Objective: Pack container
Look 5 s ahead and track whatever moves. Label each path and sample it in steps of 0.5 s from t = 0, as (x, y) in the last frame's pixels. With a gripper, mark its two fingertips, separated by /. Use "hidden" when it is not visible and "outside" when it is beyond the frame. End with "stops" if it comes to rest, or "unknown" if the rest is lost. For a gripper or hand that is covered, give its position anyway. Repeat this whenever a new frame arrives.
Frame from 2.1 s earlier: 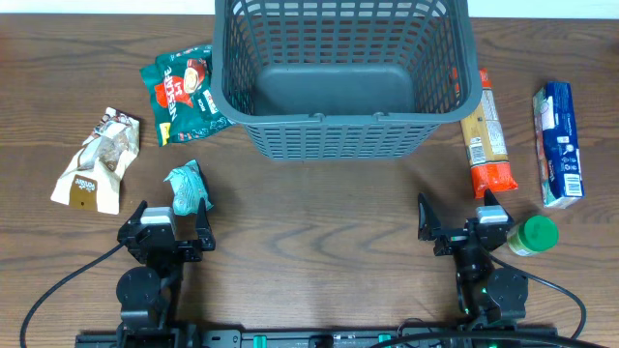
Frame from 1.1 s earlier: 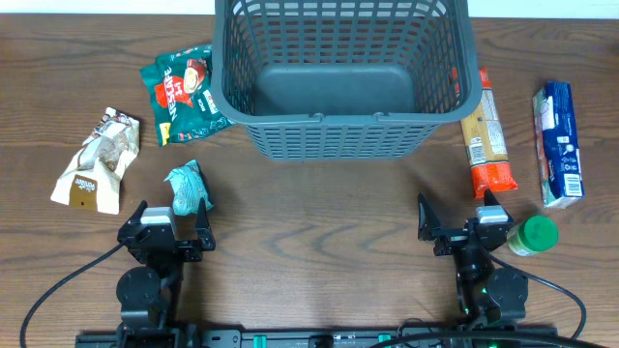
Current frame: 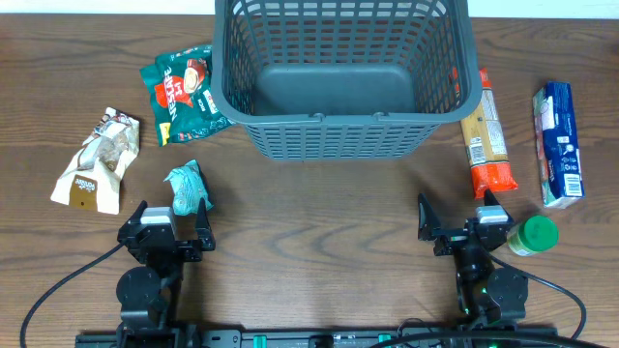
orange spaghetti packet: (484, 132) (484, 132) (484, 132) (484, 132) (484, 132) (484, 132) (484, 132) (484, 132) (483, 132) (483, 128) (534, 79)
robot's right gripper: (428, 195)/(478, 191) (465, 179)/(522, 185) (542, 92)/(617, 101) (539, 59)/(601, 63) (508, 89)/(558, 91) (484, 113)/(527, 117) (467, 121)/(508, 123) (464, 126)/(506, 126) (472, 136)/(485, 137) (481, 132)/(481, 132) (559, 66)/(560, 66)

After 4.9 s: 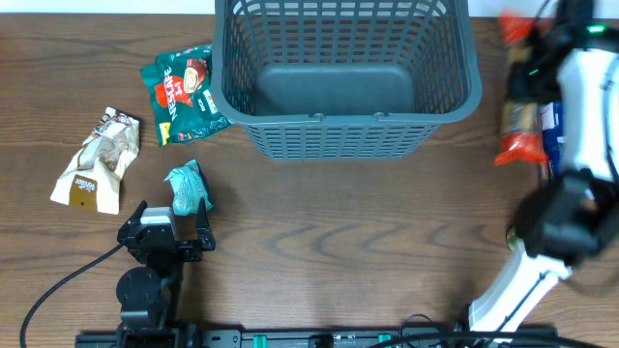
orange spaghetti packet: (521, 89) (583, 37) (389, 38) (362, 65) (336, 84) (341, 89) (340, 109) stops
robot's right gripper: (528, 92)/(528, 92) (574, 13)/(574, 13) (398, 41)/(398, 40) (371, 74)/(371, 73) (342, 94)/(342, 94) (354, 93)/(358, 82) (347, 84)/(369, 48) (486, 34)/(554, 28) (591, 85)/outside (546, 138)/(593, 148) (547, 161)/(590, 175)

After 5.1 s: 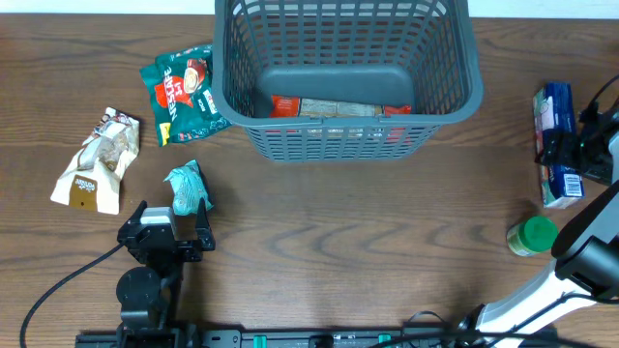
blue tissue multipack: (558, 144) (552, 144) (545, 141) hidden hidden (360, 41) (338, 53) (335, 75) stops
robot's right gripper: (546, 160)/(588, 174) (546, 174)/(556, 178) (543, 171)/(546, 172) (614, 20)/outside (456, 3)/outside (399, 44)/(401, 41) (366, 75)/(378, 54) (364, 73)/(397, 38) outside/(604, 15) (613, 71)/outside (578, 150)/(600, 203)

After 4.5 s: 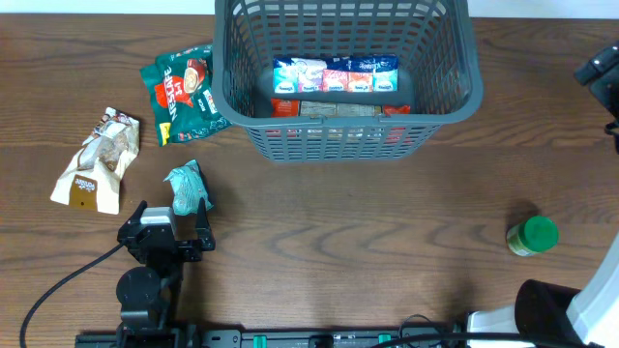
green-lidded jar: (532, 236) (532, 236) (532, 236) (532, 236) (532, 236) (532, 236) (532, 236) (534, 238) (535, 239) (543, 212) hidden
robot's right gripper: (613, 71)/outside (578, 150)/(600, 203) (544, 217)/(558, 260) (534, 223)/(547, 265) (531, 218)/(545, 260) (521, 229)/(533, 263) (521, 229)/(532, 267) (527, 230)/(536, 266) (529, 233)/(537, 259) (541, 198)/(553, 224) (567, 79)/(595, 102)

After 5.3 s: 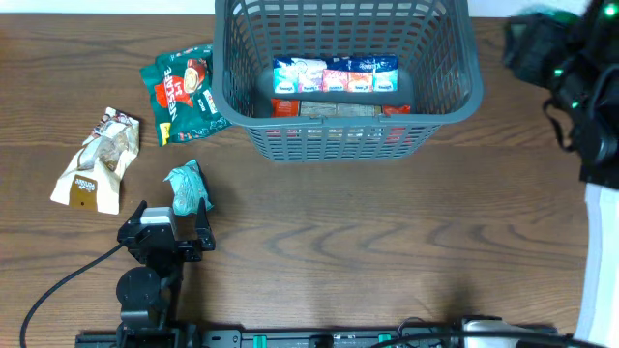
green-lidded jar: (546, 29) (432, 24) hidden hidden (388, 94) stops
robot's left gripper: (149, 200)/(202, 200) (149, 200)/(202, 200) (149, 200)/(202, 200) (149, 200)/(202, 200) (149, 200)/(202, 200) (149, 200)/(202, 200) (150, 200)/(202, 200) (149, 200)/(202, 200) (156, 202)/(207, 203) (137, 139)/(192, 135) (140, 63)/(193, 55)
robot's right gripper: (518, 25)/(556, 38) (413, 31)/(450, 29) (393, 56)/(424, 54) (379, 74)/(407, 71) (376, 76)/(409, 72) outside/(482, 1) outside outside stops

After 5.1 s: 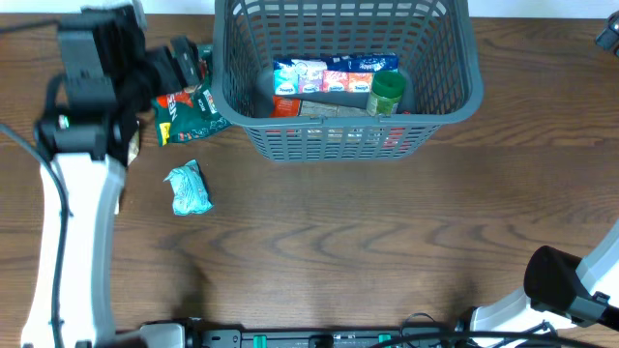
green Nescafe bag: (188, 95) (188, 95) (188, 95) (188, 95) (189, 95) (188, 96) (185, 98) (142, 67) (190, 25) (289, 29) (331, 46)
cream and brown pouch: (98, 162) (98, 162) (98, 162) (98, 162) (98, 162) (97, 162) (96, 162) (83, 165) stops
robot's left gripper: (139, 55)/(190, 45) (123, 50)/(167, 29) (170, 75)/(207, 58) (190, 90)/(229, 79) (195, 97)/(233, 89) (209, 97)/(218, 95) (206, 97)/(211, 96) (139, 70)/(146, 68) (165, 3)/(174, 3) (262, 8)/(270, 14) (311, 50)/(317, 55)

